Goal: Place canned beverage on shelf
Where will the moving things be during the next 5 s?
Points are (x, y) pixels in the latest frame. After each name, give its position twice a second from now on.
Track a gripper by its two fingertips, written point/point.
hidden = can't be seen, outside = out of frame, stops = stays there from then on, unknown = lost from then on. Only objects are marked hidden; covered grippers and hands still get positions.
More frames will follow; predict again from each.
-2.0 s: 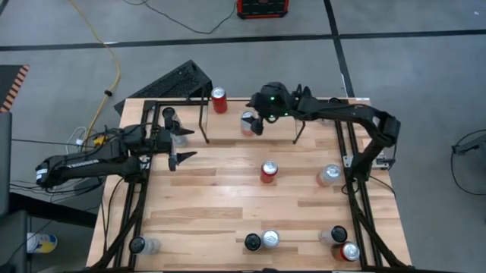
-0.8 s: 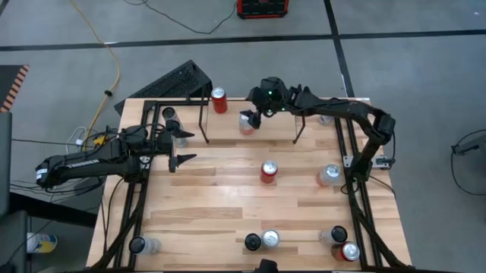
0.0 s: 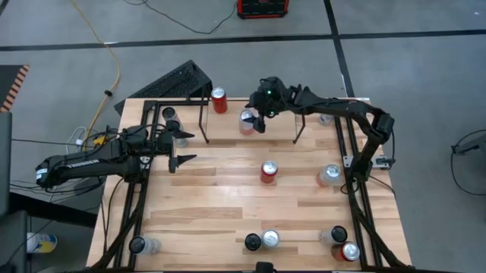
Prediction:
robot's right gripper: (242, 121)/(245, 108) (242, 122)/(244, 108) (241, 123)/(243, 110) (240, 116)/(248, 107) (240, 115)/(251, 107) (235, 113)/(246, 103) (237, 117)/(240, 105) (244, 117)/(246, 104) stops

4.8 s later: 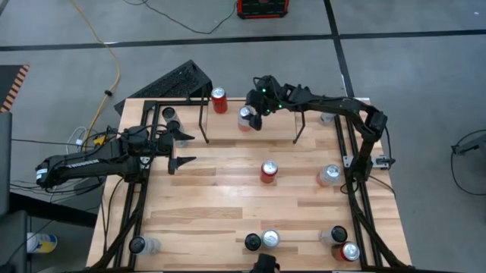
silver and pink can: (245, 118) (245, 118) (245, 117) (245, 117) (245, 117) (245, 117) (243, 115) (242, 112) (240, 109) stops
robot's right gripper: (243, 118)/(246, 106) (240, 116)/(248, 106) (239, 111)/(249, 105) (238, 106)/(248, 98) (252, 123)/(260, 114) (255, 123)/(255, 123) (247, 123)/(247, 123) (245, 115)/(245, 115) (244, 110)/(245, 110) (240, 112)/(240, 112) (242, 106)/(242, 106)

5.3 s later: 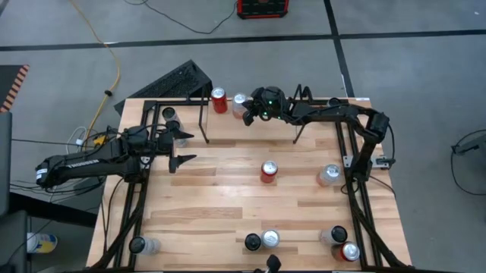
robot's right gripper: (243, 104)/(243, 104) (240, 107)/(240, 107) (235, 107)/(235, 107) (224, 105)/(224, 104) (232, 107)/(232, 107) (235, 103)/(235, 103) (235, 108)/(235, 108) (233, 105)/(233, 105) (234, 107)/(234, 107) (239, 113)/(239, 113) (238, 108)/(238, 108)

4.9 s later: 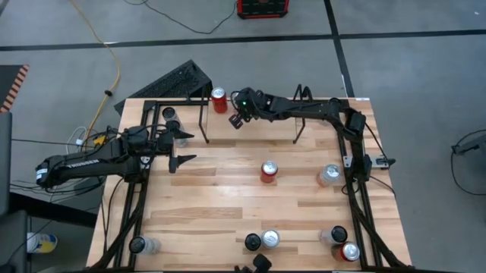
robot's right gripper: (238, 107)/(239, 107) (239, 110)/(239, 110) (240, 112)/(240, 112) (258, 136)/(259, 136) (293, 146)/(293, 145) (321, 117)/(322, 117) (330, 99)/(332, 98) (323, 102)/(332, 98) (330, 112)/(342, 111) (332, 112)/(344, 112) (324, 109)/(338, 108)

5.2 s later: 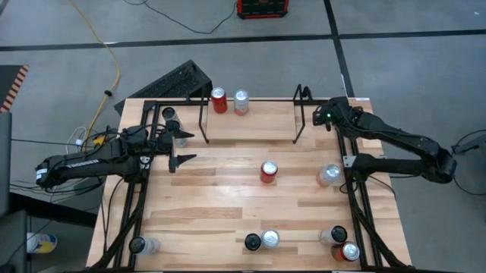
silver can with black lid: hidden hidden hidden hidden (330, 111) hidden hidden hidden hidden (311, 79) (283, 89)
robot's right gripper: (324, 109)/(337, 108) (321, 109)/(335, 108) (317, 114)/(334, 113) (325, 115)/(343, 116) (323, 114)/(342, 114) (326, 109)/(345, 111) (325, 107)/(344, 109) (324, 104)/(339, 107) (320, 102)/(333, 104) (301, 71)/(316, 71) (260, 82)/(273, 78)

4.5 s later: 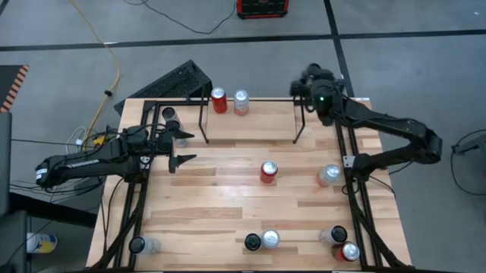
silver can with black lid: (311, 79) (283, 89) (261, 98) (262, 103) stops
robot's right gripper: (301, 71)/(316, 71) (260, 82)/(273, 78) (257, 88)/(269, 85) (256, 93)/(267, 89) (253, 95)/(270, 89) (252, 91)/(266, 80) (256, 94)/(267, 82) (255, 96)/(264, 84) (257, 100)/(266, 88) (258, 96)/(266, 88) (258, 96)/(268, 90)

